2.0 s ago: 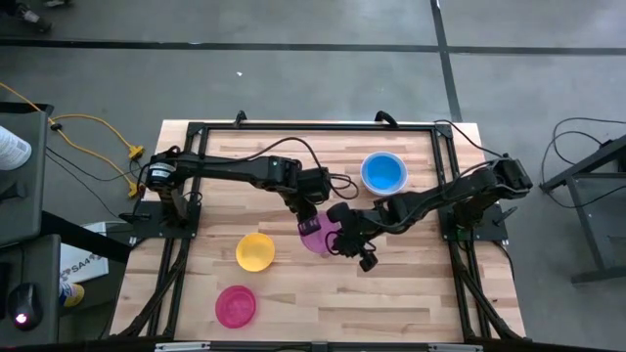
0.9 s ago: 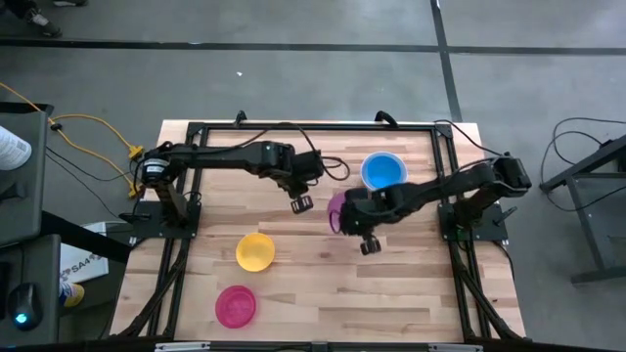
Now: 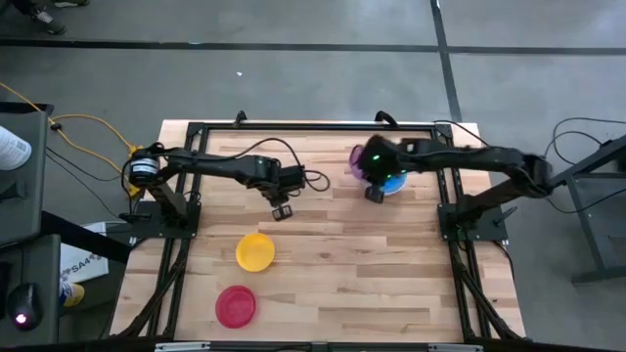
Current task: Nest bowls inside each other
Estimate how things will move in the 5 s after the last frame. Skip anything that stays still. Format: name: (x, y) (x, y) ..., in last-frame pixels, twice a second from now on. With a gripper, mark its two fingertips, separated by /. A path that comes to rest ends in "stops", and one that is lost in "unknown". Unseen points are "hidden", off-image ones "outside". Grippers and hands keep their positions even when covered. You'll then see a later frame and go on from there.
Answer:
translucent purple bowl: (368, 163) (380, 166) (383, 169) stops
robot's left gripper: (282, 194)/(283, 196) (287, 192)/(288, 194) (288, 193)/(288, 196) (287, 194)/(288, 197) (288, 196)/(288, 199) (288, 197)/(289, 199) (288, 197)/(289, 199) (287, 195)/(287, 197) (278, 183)/(279, 185) (266, 206)/(267, 209) (252, 228)/(254, 229)
robot's right gripper: (362, 178)/(362, 178) (372, 177)/(372, 177) (376, 178)/(376, 178) (378, 183)/(378, 183) (375, 184)/(375, 184) (376, 184)/(378, 181) (374, 189)/(376, 184) (369, 189)/(371, 183) (372, 209)/(372, 203) (372, 232)/(371, 225) (373, 237)/(372, 230)

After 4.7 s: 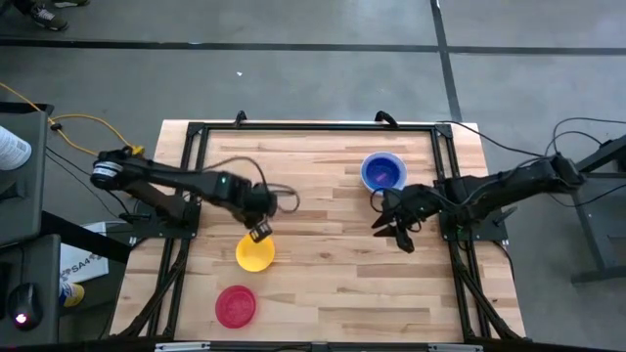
robot's left gripper: (257, 216)/(258, 219) (251, 232)/(253, 233) (244, 236)/(246, 238) (243, 236)/(245, 238) (246, 241)/(247, 243) (245, 241)/(247, 243) (240, 241)/(245, 248) (235, 242)/(241, 248) (240, 240)/(245, 246) stops

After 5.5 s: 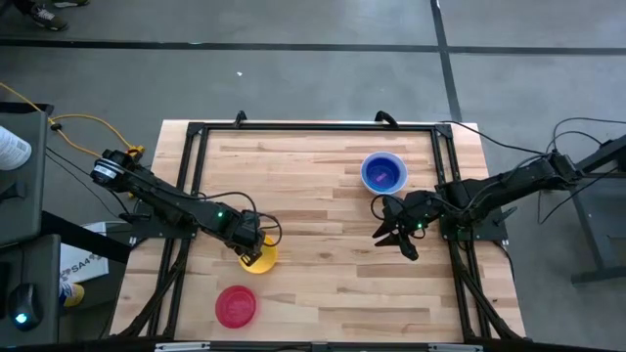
yellow bowl: (258, 254) (257, 256) (256, 257) (265, 250) (280, 242) (295, 237) (310, 232) (312, 231) (310, 232) (308, 234) (306, 236)
robot's left gripper: (244, 242)/(247, 245) (246, 243)/(246, 244) (245, 243)/(245, 243) (255, 237)/(255, 237) (268, 218)/(268, 218) (293, 217)/(293, 217) (303, 214)/(303, 214) (304, 213)/(304, 213) (301, 215)/(301, 215) (298, 217)/(298, 217) (299, 221)/(299, 221)
robot's right gripper: (375, 245)/(373, 238) (375, 245)/(373, 238) (375, 245)/(373, 238) (371, 244)/(369, 237) (366, 250)/(363, 243) (345, 256)/(341, 249) (340, 252)/(337, 244) stops

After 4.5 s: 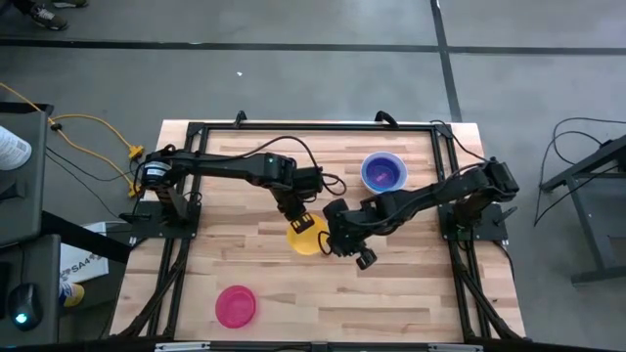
yellow bowl: (308, 234) (306, 236) (305, 238) (306, 237) (305, 239) (304, 246) (302, 253) (301, 255) (300, 256) (299, 257) (300, 245)
robot's left gripper: (298, 217)/(298, 217) (299, 221)/(299, 221) (297, 220)/(297, 220) (298, 220)/(298, 220) (300, 225)/(300, 225) (300, 237)/(300, 237) stops
robot's right gripper: (338, 248)/(334, 241) (339, 248)/(336, 243) (346, 256)/(341, 249) (333, 259)/(327, 252) (336, 268)/(330, 261) (332, 268)/(326, 262) (332, 265)/(326, 258) (333, 265)/(327, 257) (328, 265)/(322, 258) (327, 261)/(321, 254) (330, 260)/(324, 253)

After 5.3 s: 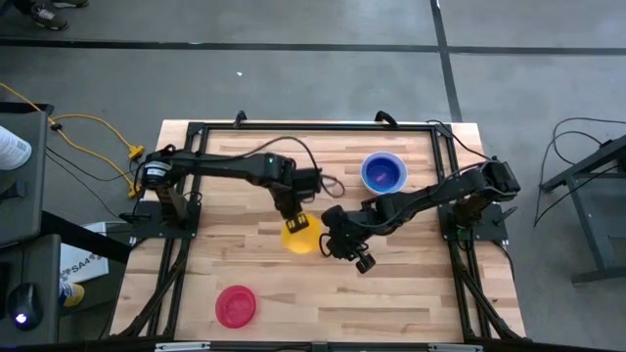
yellow bowl: (302, 233) (308, 220) (308, 224) (309, 227) (309, 231) (307, 234) (305, 244) (306, 248) (306, 252) (306, 256) (306, 258)
robot's left gripper: (294, 215)/(294, 215) (297, 205)/(297, 205) (299, 213)/(299, 213) (301, 215)/(301, 215) (300, 215)/(300, 215) (299, 218)/(299, 218) (300, 228)/(300, 228) (303, 230)/(303, 230) (303, 232)/(303, 232) (306, 240)/(306, 240) (308, 241)/(308, 241)
robot's right gripper: (335, 256)/(330, 248) (329, 245)/(325, 238) (334, 248)/(329, 241) (335, 247)/(330, 240) (335, 245)/(330, 238) (332, 247)/(327, 240) (333, 247)/(328, 240) (328, 250)/(323, 242) (330, 257)/(325, 249) (330, 265)/(324, 258) (331, 268)/(324, 261)

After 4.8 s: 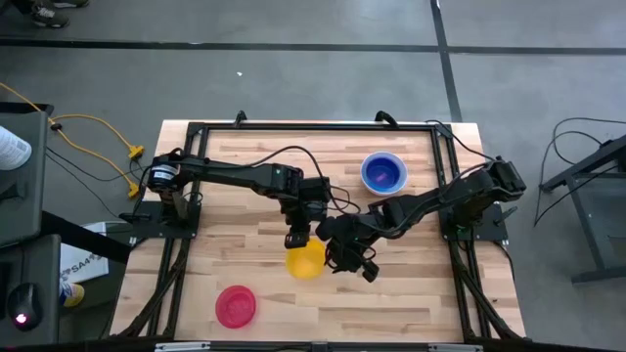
yellow bowl: (306, 258) (306, 259) (306, 260) (307, 260) (308, 257) (310, 255) (315, 255) (318, 251) (329, 227) (342, 198) (368, 177)
robot's left gripper: (308, 241)/(308, 241) (307, 241)/(307, 241) (305, 246)/(305, 246) (305, 247)/(305, 247) (306, 246)/(306, 246) (309, 237)/(308, 242) (310, 237)/(309, 242) (312, 233)/(310, 238) (303, 220)/(302, 226) (298, 219)/(297, 225) (292, 214)/(291, 220)
robot's right gripper: (332, 269)/(325, 263) (331, 265)/(324, 259) (331, 264)/(325, 258) (331, 264)/(326, 260) (328, 262)/(328, 262) (329, 262)/(329, 262) (332, 262)/(332, 262) (336, 264)/(336, 264) (342, 241)/(342, 241) (350, 211)/(350, 211) (370, 191)/(370, 191)

